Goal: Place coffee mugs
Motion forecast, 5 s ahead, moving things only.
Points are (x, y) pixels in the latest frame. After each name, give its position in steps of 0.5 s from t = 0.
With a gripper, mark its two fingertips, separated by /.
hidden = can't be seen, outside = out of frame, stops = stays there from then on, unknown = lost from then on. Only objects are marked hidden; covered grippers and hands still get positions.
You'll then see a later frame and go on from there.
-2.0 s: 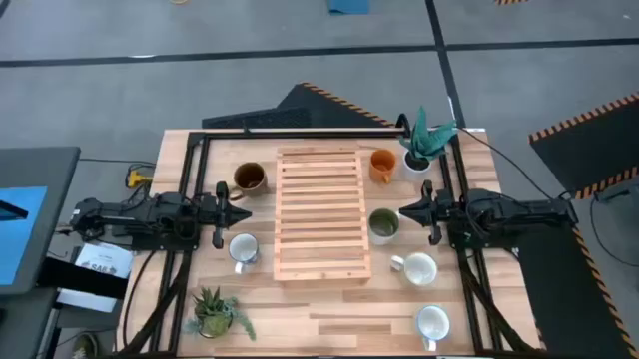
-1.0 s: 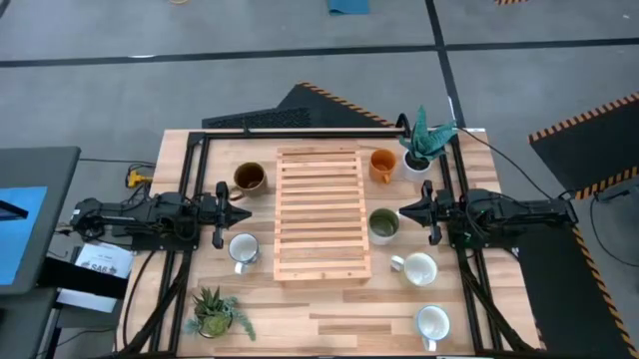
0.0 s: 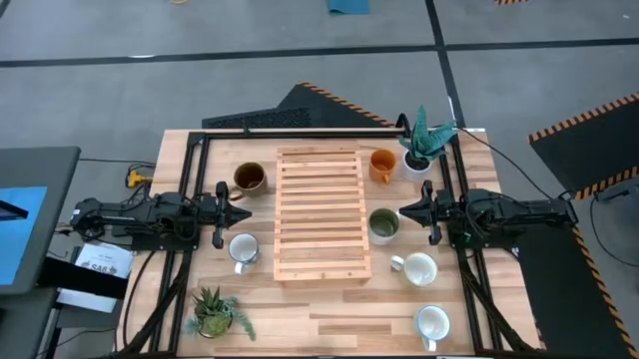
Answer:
orange mug: (382, 166) (382, 166) (382, 166) (382, 166) (382, 166) (382, 166) (382, 166) (385, 164) (387, 161) (384, 156) (377, 150)
robot's right gripper: (400, 212)/(399, 209) (400, 212)/(399, 209) (400, 212)/(399, 209) (412, 184)/(412, 181) (390, 182)/(395, 170) (384, 179)/(387, 166) (380, 175)/(384, 163) (379, 174)/(383, 163) (380, 170)/(381, 168) (380, 167)/(380, 166) (371, 160)/(371, 158)

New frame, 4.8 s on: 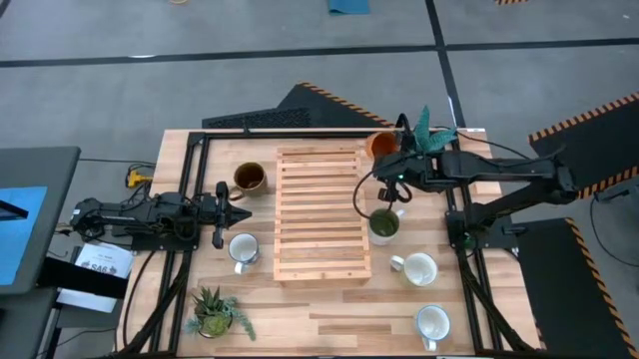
orange mug: (381, 149) (370, 152) (359, 156) (349, 159) stops
robot's left gripper: (252, 215)/(252, 215) (252, 215)/(252, 215) (252, 215)/(252, 215) (252, 215)/(252, 215) (252, 215)/(252, 215) (252, 215)/(252, 215) (252, 215)/(252, 215) (252, 215)/(252, 215) (252, 215)/(252, 215) (246, 193)/(246, 194) (247, 183)/(252, 195)
robot's right gripper: (376, 160)/(376, 158) (358, 172)/(358, 170) (350, 177)/(350, 176) (348, 180)/(347, 171) (347, 174)/(346, 163) (354, 171)/(354, 159) (392, 207)/(393, 195) (387, 218)/(388, 206) (401, 207)/(402, 195) stops

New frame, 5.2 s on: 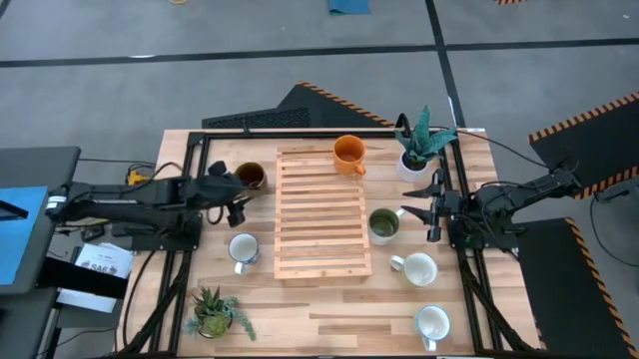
olive brown mug: (250, 179) (250, 179) (245, 179) (257, 159) (275, 155) (295, 161) (299, 160) stops
robot's left gripper: (248, 183)/(253, 197) (253, 185)/(258, 197) (251, 192)/(252, 195) (257, 175)/(258, 176) (296, 171)/(296, 172) (302, 178)/(302, 180) (302, 176)/(302, 180) (301, 168)/(302, 178) (306, 163)/(307, 173) (308, 153)/(310, 164) (279, 180)/(281, 192)

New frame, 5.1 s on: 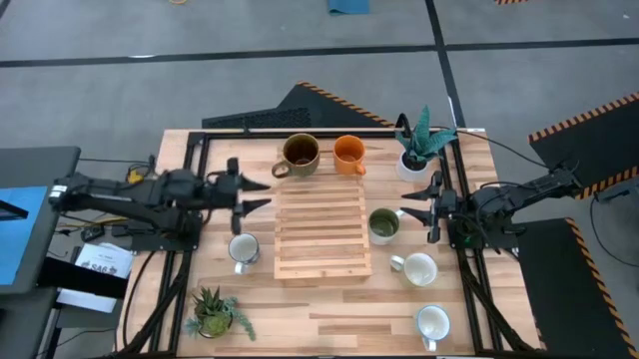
pale green mug with white interior: (417, 269) (417, 269) (417, 269) (417, 269) (417, 269) (417, 269) (404, 267) (365, 226) (350, 199) stops
robot's left gripper: (271, 187)/(272, 198) (252, 194)/(252, 205) stops
robot's right gripper: (400, 208)/(401, 196) (402, 206)/(402, 195) (414, 254)/(414, 245) (415, 262)/(415, 252) (413, 259)/(413, 249) (417, 259)/(417, 257) (409, 250)/(409, 248) (360, 206)/(360, 204) (355, 184)/(355, 181) (353, 185)/(354, 180) (346, 184)/(347, 179)

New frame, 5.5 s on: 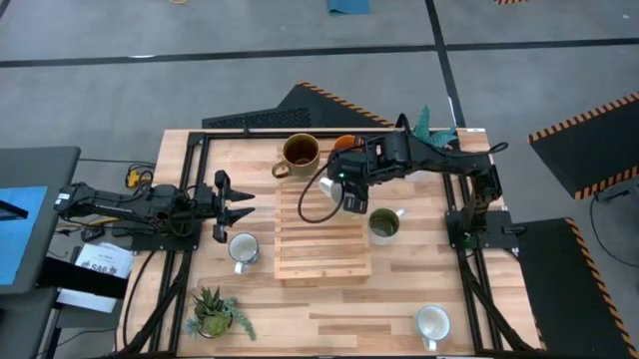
robot's left gripper: (254, 197)/(254, 208) (254, 197)/(255, 208) (254, 197)/(254, 208) (255, 197)/(255, 208) (255, 198)/(256, 209) (255, 198)/(256, 208) (255, 198)/(256, 208) (258, 213)/(257, 224) (247, 225)/(247, 235) (246, 234)/(246, 244) (240, 234)/(240, 244)
robot's right gripper: (347, 184)/(349, 174) (350, 184)/(351, 174) (352, 182)/(353, 172) (352, 174)/(353, 163) (388, 180)/(390, 169) (394, 209)/(395, 199) (395, 211)/(395, 201) (391, 215)/(392, 205) stops

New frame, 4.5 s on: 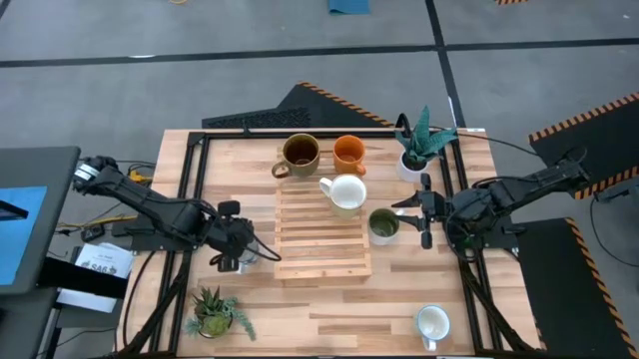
gray mug with dark rim: (245, 251) (245, 251) (245, 251) (243, 251) (241, 252) (237, 249) (257, 229) (286, 213) (292, 207) (295, 203) (295, 200)
robot's left gripper: (246, 234)/(246, 244) (240, 234)/(240, 244) (240, 231)/(241, 241) (238, 234)/(239, 244) (238, 238)/(239, 244) (238, 239)/(238, 239) (248, 213)/(248, 213) (285, 196)/(285, 196) (292, 189)/(292, 191) (294, 183)/(294, 189) (294, 180)/(294, 187)

